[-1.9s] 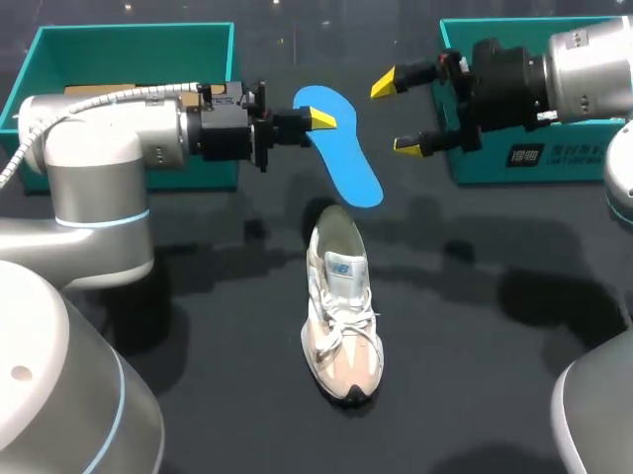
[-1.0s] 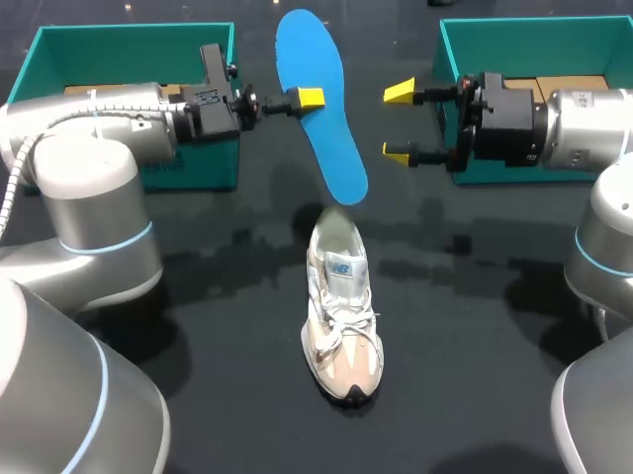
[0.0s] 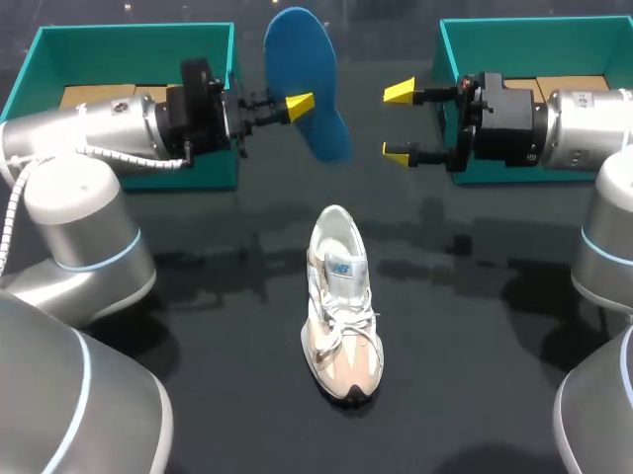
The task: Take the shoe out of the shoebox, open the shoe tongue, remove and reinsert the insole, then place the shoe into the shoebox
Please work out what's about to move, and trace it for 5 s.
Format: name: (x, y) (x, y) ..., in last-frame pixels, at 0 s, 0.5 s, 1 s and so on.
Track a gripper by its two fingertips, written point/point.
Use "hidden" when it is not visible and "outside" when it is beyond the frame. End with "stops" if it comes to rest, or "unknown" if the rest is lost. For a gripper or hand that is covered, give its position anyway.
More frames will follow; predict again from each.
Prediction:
black and blue insole: (308, 83) (306, 92) (305, 102) (311, 112) (317, 111) (331, 114) (336, 116) (339, 117) (343, 118) (358, 117) (365, 109)
robot's left gripper: (312, 97)/(313, 99) (299, 105)/(299, 108) (304, 110)/(304, 113) (314, 113)/(314, 116) (318, 111)/(318, 114) (333, 117)/(333, 119) (337, 117)/(337, 119) (340, 117)/(340, 120) (334, 115)/(332, 129) (302, 90)/(293, 146) (283, 95)/(272, 155)
robot's right gripper: (384, 99)/(383, 146) (383, 99)/(382, 146) (383, 99)/(382, 146) (375, 106)/(371, 154) (364, 104)/(365, 150) (347, 121)/(349, 144) (337, 126)/(339, 144) (334, 131)/(334, 138) (338, 135)/(338, 137) (355, 136)/(355, 138) (362, 131)/(362, 133)

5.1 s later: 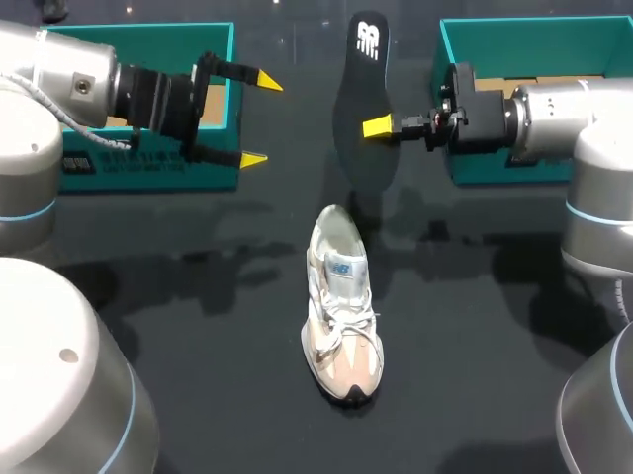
black and blue insole: (366, 108) (366, 108) (366, 117) (365, 117) (352, 134) (345, 147) (342, 150) (336, 155) (334, 163) (333, 174) (335, 190)
robot's left gripper: (278, 95)/(266, 155) (279, 97)/(258, 156) (274, 158)/(260, 210) (279, 177)/(269, 227) (284, 199)/(277, 244) (288, 212)/(283, 255) (291, 220)/(285, 263) (295, 232)/(291, 273) (299, 236)/(295, 277) stops
robot's right gripper: (363, 132)/(363, 133) (363, 131)/(363, 132) (363, 149)/(362, 150) (362, 146)/(362, 147) (347, 168)/(347, 168) (339, 182)/(339, 182) (337, 185)/(337, 185) (333, 191)/(333, 190) (328, 199)/(328, 198) (329, 211)/(329, 210) (332, 226)/(332, 224)

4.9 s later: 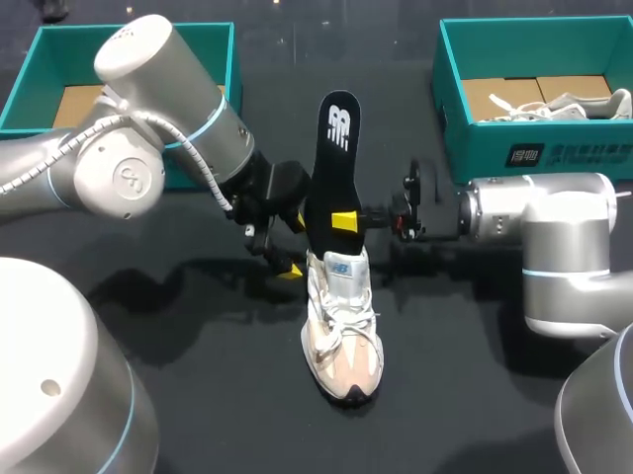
black and blue insole: (335, 186) (336, 206) (336, 216) (337, 215) (336, 211) (335, 212) (337, 225) (339, 245) (337, 250) (338, 251) (340, 266)
robot's right gripper: (332, 222)/(332, 221) (332, 244)/(332, 242) (333, 257)/(333, 256) (331, 255)/(331, 253) (326, 248)/(326, 241) (323, 238)/(323, 231) (319, 220)/(319, 219) (324, 253)/(324, 252) (320, 253)/(321, 247) (322, 224)/(322, 223) (323, 255)/(323, 254)

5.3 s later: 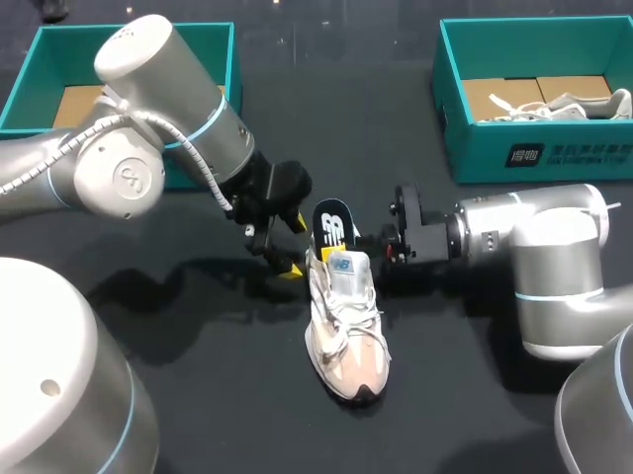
black and blue insole: (340, 276) (342, 286) (343, 295) (344, 296) (344, 303) stops
robot's left gripper: (300, 236)/(296, 276) (300, 236)/(296, 276) (300, 236)/(296, 276) (300, 236)/(296, 276) (300, 236)/(296, 276) (300, 234)/(296, 275) (289, 226)/(283, 267) (254, 206)/(241, 246) (224, 174)/(203, 212) (217, 164)/(194, 201) (176, 136)/(144, 171)
robot's right gripper: (322, 257)/(322, 254) (322, 226)/(322, 225) (323, 256)/(323, 255) (318, 236)/(320, 230) (322, 247)/(322, 246) (317, 240)/(319, 233) (327, 218)/(331, 210) (348, 186)/(353, 187) (366, 157)/(371, 158) (367, 154)/(367, 154) (338, 191)/(338, 191)

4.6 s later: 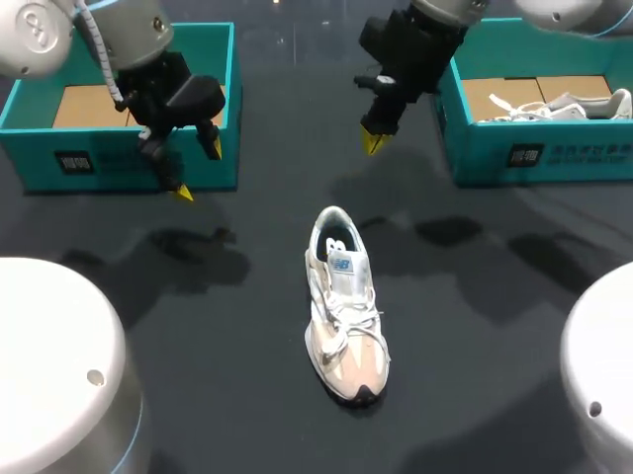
robot's left gripper: (213, 163)/(189, 200) (173, 134)/(141, 168) (165, 129)/(130, 162) (164, 127)/(128, 158) (164, 120)/(128, 151) stops
robot's right gripper: (364, 153)/(364, 153) (334, 192)/(334, 192) (336, 210)/(336, 210) (330, 215)/(330, 215) (333, 236)/(333, 236) (339, 246)/(340, 246) (330, 255)/(330, 255) (336, 247)/(337, 247) (339, 260)/(340, 260) (329, 259)/(330, 259) (332, 267)/(332, 267)

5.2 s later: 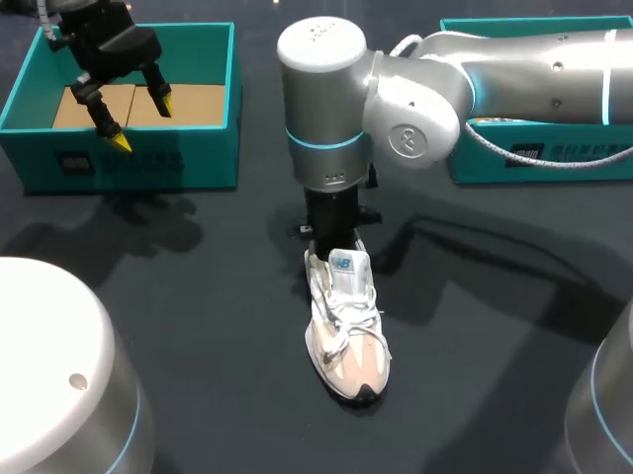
robot's right gripper: (335, 272)/(336, 272) (338, 270)/(338, 270) (332, 271)/(348, 269) (323, 269)/(339, 266) (321, 272)/(344, 267) (314, 277)/(349, 268) (310, 275)/(353, 264) (308, 273)/(350, 262) (311, 276)/(353, 265) (311, 277)/(355, 266) (314, 277)/(359, 268)

